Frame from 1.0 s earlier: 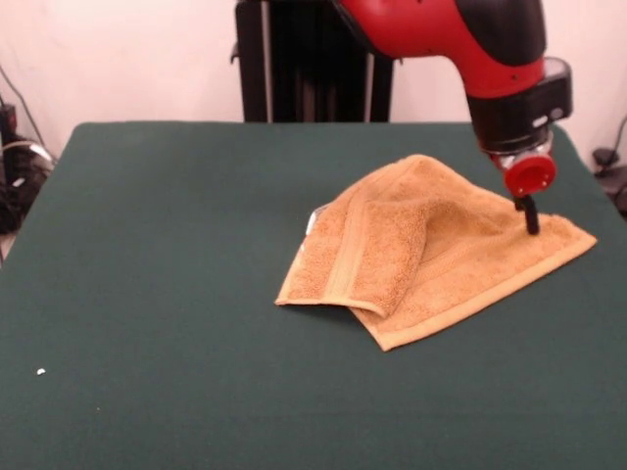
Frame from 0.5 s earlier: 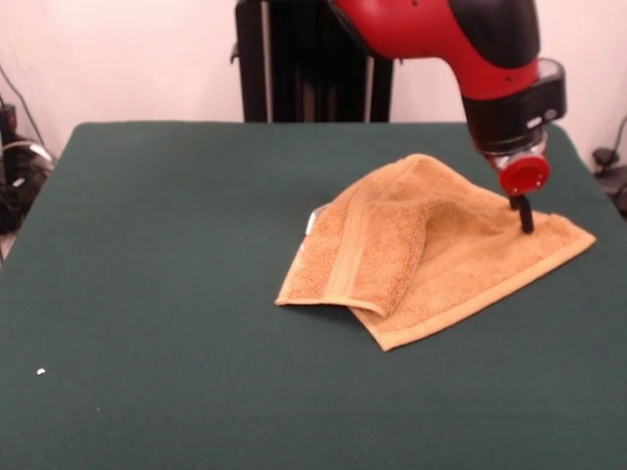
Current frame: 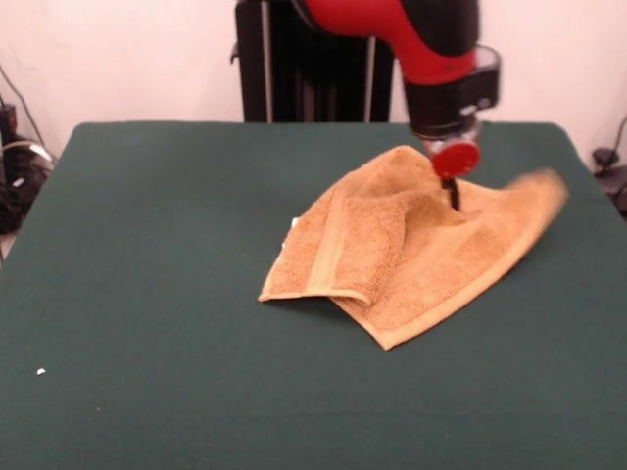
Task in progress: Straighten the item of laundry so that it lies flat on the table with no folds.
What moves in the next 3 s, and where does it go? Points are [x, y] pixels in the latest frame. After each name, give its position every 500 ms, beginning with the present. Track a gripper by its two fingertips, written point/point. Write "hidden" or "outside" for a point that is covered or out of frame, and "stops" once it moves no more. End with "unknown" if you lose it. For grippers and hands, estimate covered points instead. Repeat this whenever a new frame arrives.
orange towel: [406, 243] [405, 242] [401, 241] [401, 240] [402, 240] [397, 236] [394, 233]
gripper: [461, 216]/[454, 197] [378, 196]/[373, 177] [350, 191]/[345, 172] [349, 194]/[346, 183] [348, 190]/[348, 190] [348, 188]/[348, 188] [329, 164]/[329, 164]

